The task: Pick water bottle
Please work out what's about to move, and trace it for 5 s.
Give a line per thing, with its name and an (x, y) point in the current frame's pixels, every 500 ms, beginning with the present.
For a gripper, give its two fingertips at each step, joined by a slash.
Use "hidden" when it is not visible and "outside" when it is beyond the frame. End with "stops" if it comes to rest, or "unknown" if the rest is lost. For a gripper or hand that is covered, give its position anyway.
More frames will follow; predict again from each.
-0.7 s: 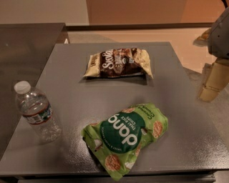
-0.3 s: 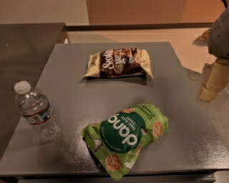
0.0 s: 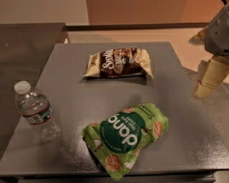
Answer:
clear plastic water bottle: (38, 112) (38, 112) (38, 112) (38, 112) (38, 112) (38, 112) (38, 112) (38, 112) (40, 106) (46, 96) (56, 75)
robot gripper: (198, 98)/(190, 42) (171, 94)/(168, 40) (143, 98)/(141, 43) (114, 106)/(113, 49) (86, 121)/(90, 58) (61, 138)/(70, 68) (40, 145)/(55, 73) (24, 141)/(43, 79) (25, 123)/(38, 83) (30, 104)/(41, 78) (42, 83)/(52, 58)

